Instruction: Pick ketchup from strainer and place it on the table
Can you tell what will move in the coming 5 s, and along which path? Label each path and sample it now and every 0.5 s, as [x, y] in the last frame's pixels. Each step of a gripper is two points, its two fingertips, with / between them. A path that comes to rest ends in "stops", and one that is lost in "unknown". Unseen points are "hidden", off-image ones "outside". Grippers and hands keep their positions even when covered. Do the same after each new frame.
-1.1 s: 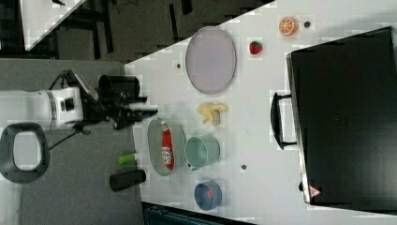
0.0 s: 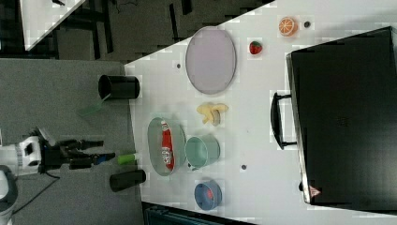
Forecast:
red ketchup bottle: [167, 147] [167, 147] [167, 147] [167, 147] [167, 147] [165, 146] [161, 146] [153, 143] [130, 134] [132, 120] [177, 97]
black robot gripper: [104, 144]/[115, 155] [123, 150]/[132, 158] [143, 155]/[149, 160] [162, 161]/[167, 163] [168, 160]/[172, 161] [168, 158]/[172, 159] [165, 157]/[171, 158] [157, 155]/[163, 155] [135, 149]/[142, 149] [137, 138]/[144, 137] [180, 117]/[188, 119]

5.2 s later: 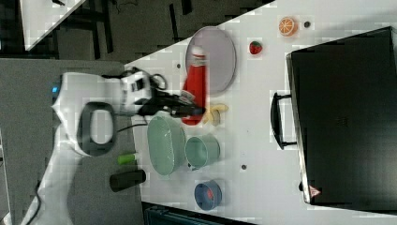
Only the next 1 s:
red ketchup bottle: [195, 88] [218, 103] [236, 114]
black robot gripper: [197, 109]/[205, 111] [218, 119]/[226, 122] [234, 127]/[242, 130]

